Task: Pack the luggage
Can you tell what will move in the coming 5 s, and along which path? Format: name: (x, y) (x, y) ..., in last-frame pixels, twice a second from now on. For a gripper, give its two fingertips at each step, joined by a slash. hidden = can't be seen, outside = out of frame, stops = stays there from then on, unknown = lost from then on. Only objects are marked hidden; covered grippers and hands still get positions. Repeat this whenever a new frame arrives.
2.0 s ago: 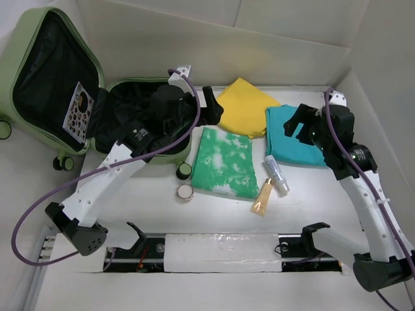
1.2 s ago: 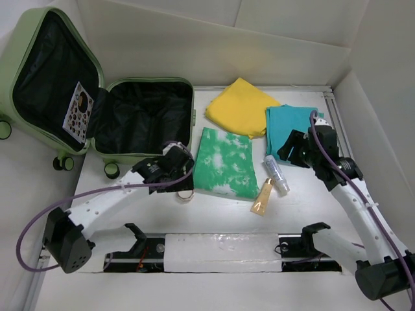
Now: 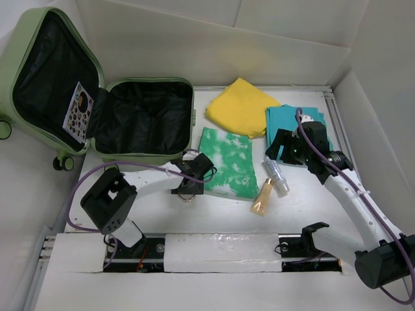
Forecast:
small round cosmetic jar: (187, 194) (173, 135) (148, 130) (150, 127) (150, 127) (150, 127) (150, 127) hidden (150, 127) stops
white spray bottle: (277, 174) (277, 174) (277, 174) (276, 175) (269, 169) (240, 134) (179, 135) (174, 137) stops
robot's left gripper: (180, 191)/(195, 192) (164, 133)/(181, 127) (137, 127)/(153, 119) (140, 108)/(158, 98) (153, 113)/(172, 106) (161, 99)/(179, 91) (161, 106)/(179, 99) (168, 116)/(189, 113) (243, 159)/(263, 170) (258, 179)/(274, 189) (261, 187)/(273, 194)
robot's right gripper: (267, 152)/(282, 155) (265, 152)/(281, 155) (275, 152)/(292, 157) (271, 167)/(286, 171) (274, 168)/(284, 171) (234, 130)/(243, 132) (173, 127)/(180, 129) (184, 103)/(196, 110) (304, 118)/(305, 120) (302, 130)/(306, 133) (295, 137)/(300, 140)

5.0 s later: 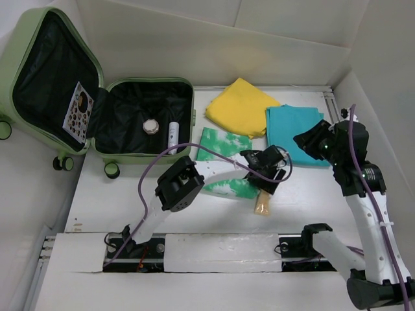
beige cosmetic tube: (263, 197) (214, 171) (165, 146) (130, 134) (122, 141) stops
robot's left gripper: (261, 187)/(273, 194) (278, 174)/(281, 176) (180, 98)/(184, 97) (140, 112)/(160, 104) (195, 174)/(216, 171) (200, 188)/(218, 182) (222, 209)/(236, 194) (226, 207)/(237, 191) (222, 201)/(230, 186) (220, 191)/(225, 177) (221, 186)/(222, 183)
robot's right gripper: (295, 137)/(300, 140) (303, 124)/(312, 129) (290, 130)/(298, 135) (275, 142)/(286, 148) (268, 152)/(280, 158) (263, 158)/(277, 163) (263, 167)/(276, 167) (271, 179)/(283, 178) (271, 182)/(284, 180) (272, 184)/(284, 181) (275, 185)/(287, 182)

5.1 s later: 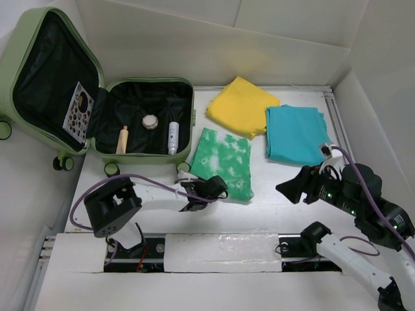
green and white tie-dye garment: (222, 165) (217, 156) (154, 84) (146, 106) (150, 133) stops
yellow folded garment: (242, 107) (242, 107) (242, 107) (242, 107) (242, 107) (242, 107) (242, 107) (242, 107) (243, 103) (227, 87) (174, 90)
robot's left gripper: (217, 187)/(218, 185) (210, 137)/(212, 134) (141, 56)/(143, 53) (147, 144)/(148, 142) (129, 137)/(140, 121) (210, 110)/(228, 99) (225, 138)/(237, 124) (230, 130)/(237, 117) (232, 120)/(234, 118) (218, 69)/(219, 66) (153, 85)/(154, 83)
robot's right gripper: (276, 185)/(288, 182) (278, 177)/(290, 174) (271, 165)/(284, 163) (263, 165)/(278, 164) (259, 170)/(277, 169) (277, 148)/(280, 148) (290, 151)/(304, 152) (290, 154)/(304, 155) (290, 154)/(304, 155) (280, 146)/(295, 147) (272, 142)/(286, 143)

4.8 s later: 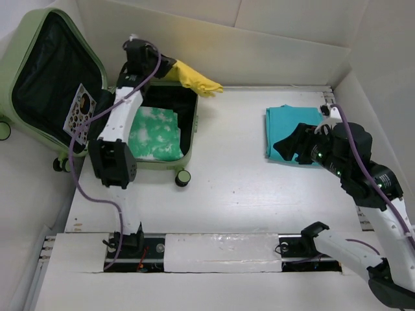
yellow folded garment: (185, 77) (156, 112) (152, 121) stops
turquoise folded garment: (298, 135) (298, 135) (298, 135) (298, 135) (298, 135) (276, 140) (259, 139) (260, 139) (264, 135) (252, 114) (176, 93)
robot's left gripper: (175, 62)/(176, 60) (142, 121)/(143, 119) (123, 143)/(130, 129) (242, 124)/(260, 120) (268, 149)/(275, 149) (236, 139)/(239, 138) (228, 137)/(242, 132) (233, 168)/(245, 158) (247, 154)/(249, 152) (247, 101)/(249, 100) (152, 96)/(154, 95)
robot's right gripper: (275, 143)/(289, 144) (267, 142)/(280, 143) (264, 148)/(282, 149) (291, 129)/(301, 132) (295, 136)/(307, 139) (282, 148)/(295, 151) (274, 151)/(288, 153) (276, 154)/(290, 155) (277, 156)/(291, 156) (277, 154)/(290, 154) (271, 150)/(284, 150)

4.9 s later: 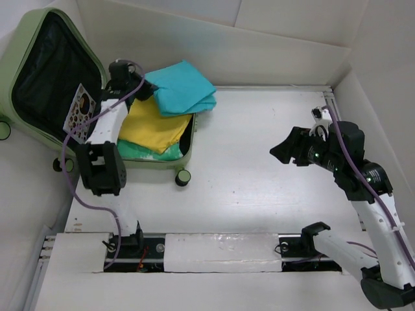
turquoise folded garment: (180, 88) (159, 117) (138, 124) (137, 124) (142, 118) (145, 115) stops
robot's left gripper: (158, 89)/(159, 87) (136, 127)/(138, 125) (109, 137)/(110, 134) (112, 137)/(114, 131) (122, 114)/(129, 104) (88, 111)/(95, 99) (45, 138)/(51, 118) (26, 151)/(32, 133) (26, 131)/(28, 127) (40, 115)/(41, 113) (55, 126)/(67, 108)
robot's right gripper: (271, 150)/(285, 150) (269, 149)/(282, 149) (267, 153)/(280, 152) (266, 153)/(278, 152) (264, 154)/(278, 153) (270, 162)/(276, 160) (261, 183)/(268, 177) (258, 189)/(266, 180) (255, 187)/(264, 179) stops

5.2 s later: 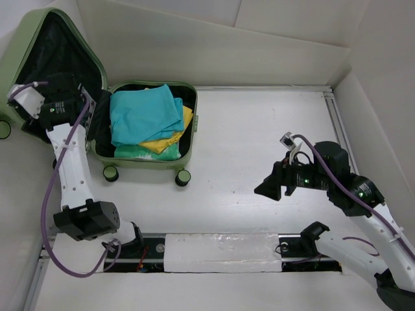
green suitcase: (92, 102) (92, 102) (92, 101) (120, 99) (144, 114) (144, 116) (144, 116) (153, 117) (210, 122) (237, 132) (241, 135)
green and white tie-dye garment: (148, 133) (148, 133) (148, 133) (148, 133) (148, 133) (148, 133) (148, 133) (154, 135) (210, 139) hidden hidden
robot's left gripper: (47, 140)/(56, 122) (32, 131)/(40, 114) (34, 128)/(39, 118) (58, 107)/(60, 105) (216, 137)/(236, 138) (155, 97)/(169, 85) (78, 105)/(84, 91) (101, 122)/(106, 111) (152, 137)/(161, 130) (203, 194)/(215, 192) (159, 96)/(172, 85)
robot's right gripper: (254, 189)/(263, 181) (253, 189)/(262, 181) (252, 186)/(262, 178) (255, 184)/(266, 177) (252, 182)/(265, 176) (256, 173)/(256, 173) (226, 140)/(233, 140) (218, 117)/(227, 119) (260, 105)/(270, 109) (227, 82)/(235, 83) (292, 94)/(292, 94)

